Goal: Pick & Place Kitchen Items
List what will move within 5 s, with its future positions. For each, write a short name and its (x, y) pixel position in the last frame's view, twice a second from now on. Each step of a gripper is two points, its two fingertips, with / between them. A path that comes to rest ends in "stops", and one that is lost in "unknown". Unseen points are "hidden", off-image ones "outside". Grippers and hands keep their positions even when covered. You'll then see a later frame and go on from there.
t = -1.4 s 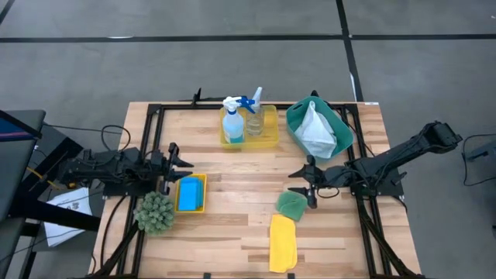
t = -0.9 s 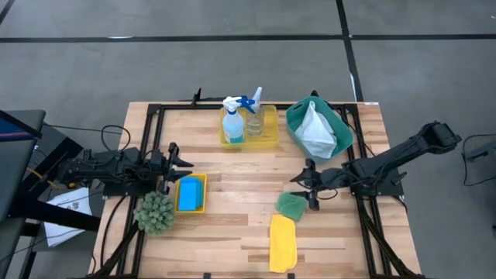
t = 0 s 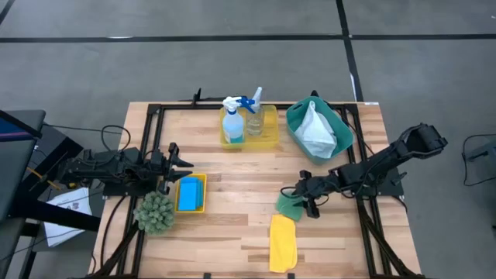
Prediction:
green cloth: (291, 205) (286, 196) (280, 187) (276, 177) (286, 159) (304, 135) (314, 130) (322, 131) (325, 129) (326, 123) (327, 117)
robot's right gripper: (293, 205)/(292, 195) (291, 200)/(291, 199) (280, 187)/(280, 187) (279, 171)/(279, 171) (292, 152)/(292, 152) (312, 130)/(312, 130) (325, 125)/(325, 125) (333, 123)/(333, 123) (331, 126)/(331, 126) (334, 123)/(334, 123) (332, 114)/(332, 114)

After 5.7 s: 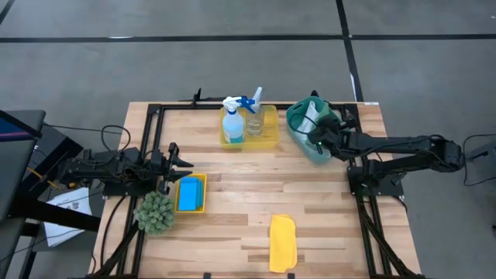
green cloth: (328, 116) (326, 122) (320, 127) (317, 130) stops
robot's right gripper: (327, 117)/(327, 117) (319, 121)/(319, 121) (310, 126)/(310, 126) (307, 126)/(309, 125) (302, 129)/(309, 124) (296, 128)/(304, 123) (299, 131)/(306, 125) (293, 166)/(297, 158) (286, 217)/(286, 206) (279, 243)/(277, 232) (276, 248)/(274, 237)

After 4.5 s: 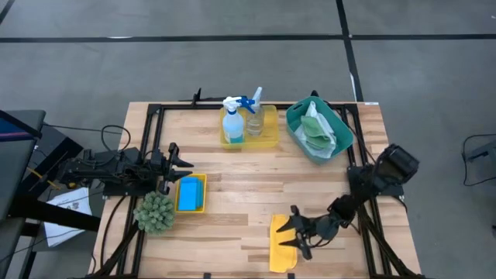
yellow cloth: (283, 243) (283, 242) (282, 241) (282, 240) (278, 238) (275, 234) (275, 230) (274, 226) (273, 210) (282, 189) (288, 173)
robot's right gripper: (279, 243)/(277, 232) (276, 248)/(274, 237) (278, 242)/(277, 231) (278, 235)/(278, 230) (275, 229)/(275, 229) (271, 227)/(271, 227) (274, 227)/(274, 227) (274, 224)/(274, 224) (271, 207)/(271, 207) (282, 184)/(282, 184) (290, 165)/(290, 165)

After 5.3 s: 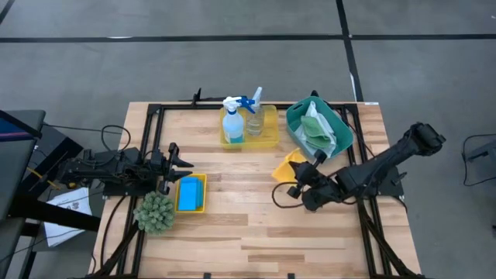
yellow cloth: (289, 167) (294, 158) (301, 146) (310, 131) (319, 124) (317, 128) (313, 134) stops
robot's right gripper: (290, 161)/(290, 161) (294, 150)/(294, 150) (304, 139)/(304, 139) (314, 122)/(314, 122) (319, 116)/(319, 116) (321, 116)/(321, 116) (321, 123)/(321, 123) (319, 124)/(319, 124) (312, 122)/(319, 118) (294, 151)/(294, 146) (299, 170)/(299, 170)

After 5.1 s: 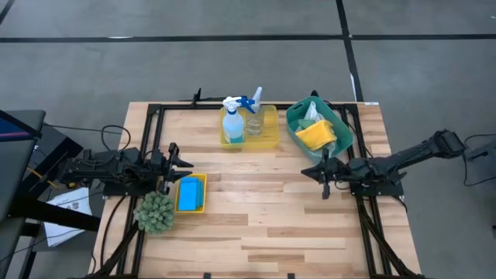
robot's right gripper: (301, 171)/(301, 171) (309, 168)/(309, 168) stops

